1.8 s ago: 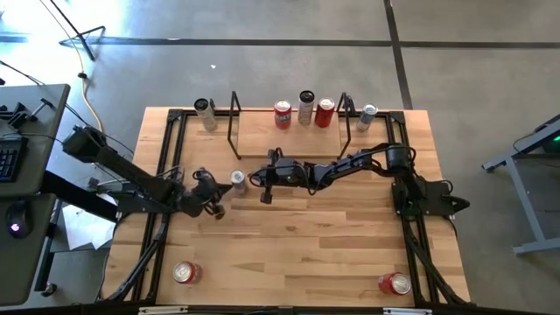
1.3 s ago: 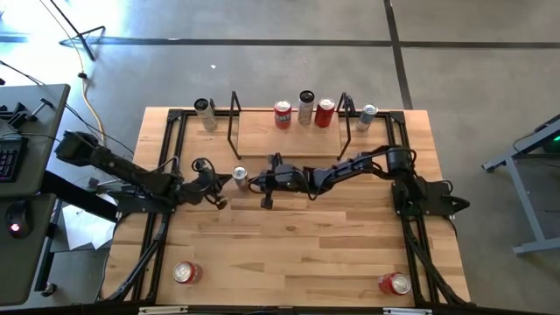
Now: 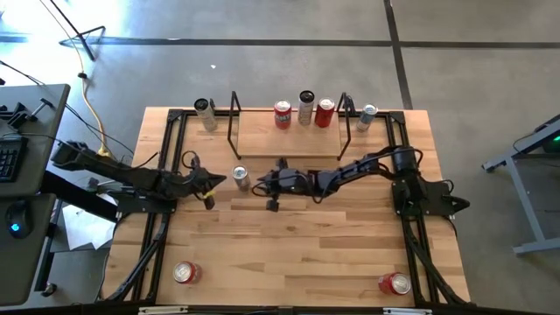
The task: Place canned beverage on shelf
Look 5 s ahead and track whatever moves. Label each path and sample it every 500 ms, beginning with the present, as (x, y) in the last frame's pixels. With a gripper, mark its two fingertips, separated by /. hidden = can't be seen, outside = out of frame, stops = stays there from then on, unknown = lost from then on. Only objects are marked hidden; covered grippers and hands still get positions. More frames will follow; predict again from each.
slim blue and silver can: (242, 178) (242, 179) (242, 179) (242, 178) (242, 178) (243, 174) (244, 157) (250, 127) (253, 116) stops
robot's right gripper: (256, 186)/(258, 180) (244, 186)/(249, 168) (239, 181)/(243, 164) (238, 182)/(242, 165) (238, 181)/(243, 164) (239, 178)/(242, 167) (239, 162)/(242, 151) (247, 121)/(251, 110) (251, 113)/(255, 104) stops

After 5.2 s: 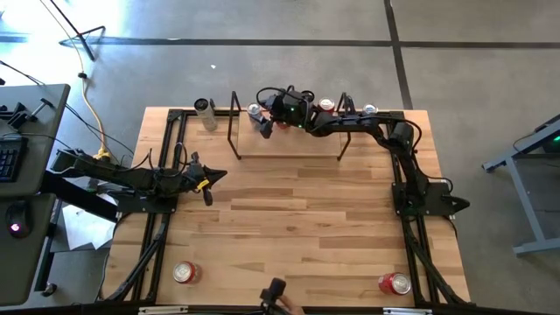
robot's left gripper: (227, 172)/(227, 172) (227, 172)/(227, 172) (227, 172)/(227, 172) (227, 170)/(227, 170) (227, 170)/(227, 170) (227, 170)/(227, 170) (226, 171)/(226, 171) (227, 172)/(227, 172) (229, 177)/(229, 177) (230, 175)/(230, 175) (223, 151)/(223, 151)
robot's right gripper: (251, 115)/(257, 103) (251, 114)/(258, 103) (253, 112)/(260, 100) (254, 121)/(254, 120) (246, 125)/(246, 125) (251, 116)/(251, 116) (242, 118)/(242, 118) (248, 150)/(248, 150) (283, 181)/(283, 181) (314, 192)/(314, 192) (316, 192)/(316, 192)

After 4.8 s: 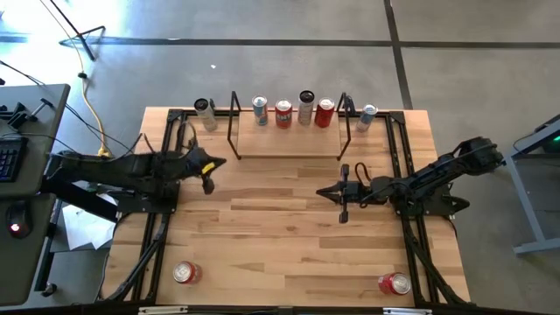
robot's left gripper: (226, 159)/(226, 159) (224, 134)/(225, 134) (216, 111)/(222, 117) (220, 104)/(227, 110) (211, 104)/(214, 107) (196, 109)/(209, 116) (192, 99)/(205, 104) (194, 102)/(207, 108) stops
robot's right gripper: (316, 192)/(316, 192) (316, 194)/(316, 194) (319, 165)/(319, 165) (316, 159)/(316, 159) (314, 174)/(314, 174) (314, 183)/(314, 183) stops

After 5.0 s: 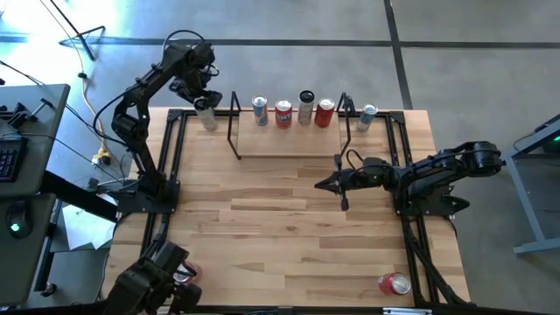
slim blue and silver can: (260, 110) (260, 110) (260, 110) (260, 110) (260, 110) (260, 112) (264, 123) stops
tall white can with black top: (206, 115) (206, 115) (207, 114) (207, 115) (203, 121) (216, 133) (225, 153) (230, 171) (244, 197) (255, 208) (263, 207)
robot's left gripper: (193, 104)/(206, 109) (193, 104)/(206, 109) (196, 103)/(209, 108) (198, 107)/(209, 111) (193, 108)/(204, 114) (201, 123)/(212, 129) (209, 139)/(220, 145) (211, 156)/(221, 164) (221, 182)/(232, 191) (247, 192)/(257, 202) (256, 185)/(266, 194)
robot's right gripper: (314, 186)/(314, 186) (315, 187)/(315, 187) (315, 188)/(315, 188) (315, 188)/(315, 188) (315, 187)/(315, 187) (314, 186)/(314, 186) (314, 186)/(314, 186) (307, 193)/(307, 193) (308, 199)/(308, 199) stops

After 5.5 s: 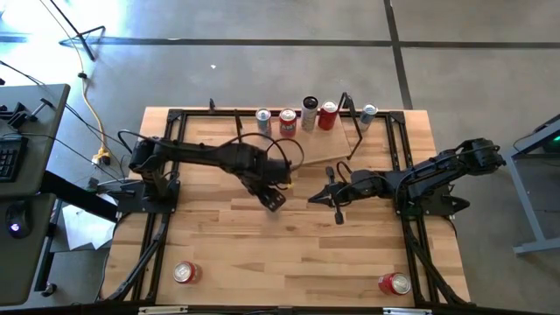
robot's left gripper: (260, 189)/(270, 199) (260, 189)/(271, 199) (259, 189)/(272, 202) (252, 172)/(263, 186) (251, 167)/(252, 169) (249, 149)/(249, 149) (247, 153)/(247, 153) (243, 136)/(243, 136) (238, 128)/(238, 128) (234, 145)/(234, 145) (240, 147)/(240, 147)
robot's right gripper: (308, 201)/(308, 201) (308, 201)/(308, 201) (308, 201)/(308, 201) (308, 201)/(308, 201) (308, 196)/(308, 196) (306, 175)/(306, 175) (305, 168)/(305, 168) (305, 163)/(305, 163) (308, 157)/(308, 157) (307, 163)/(307, 163) (305, 164)/(305, 164)

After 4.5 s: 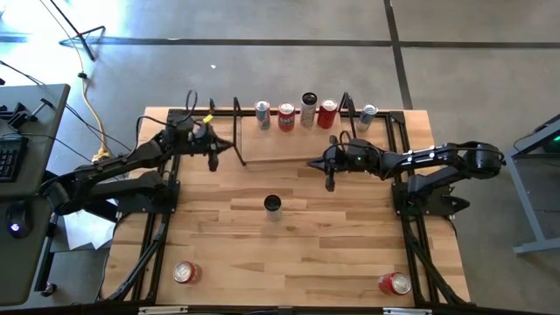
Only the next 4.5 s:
tall white can with black top: (273, 208) (273, 208) (273, 208) (273, 208) (273, 208) (273, 208) (273, 208) (273, 208) (272, 209) (277, 194)
robot's left gripper: (234, 145)/(234, 145) (240, 147)/(240, 147) (237, 141)/(237, 141) (236, 152)/(236, 152) (240, 172)/(240, 172) (240, 189)/(240, 189) stops
robot's right gripper: (307, 163)/(307, 163) (305, 164)/(305, 164) (307, 157)/(307, 157) (301, 164)/(301, 164) (299, 178)/(300, 177) (278, 214)/(288, 197) (265, 209)/(279, 192) (263, 211)/(276, 194) (263, 210)/(273, 197) (264, 203)/(271, 190)

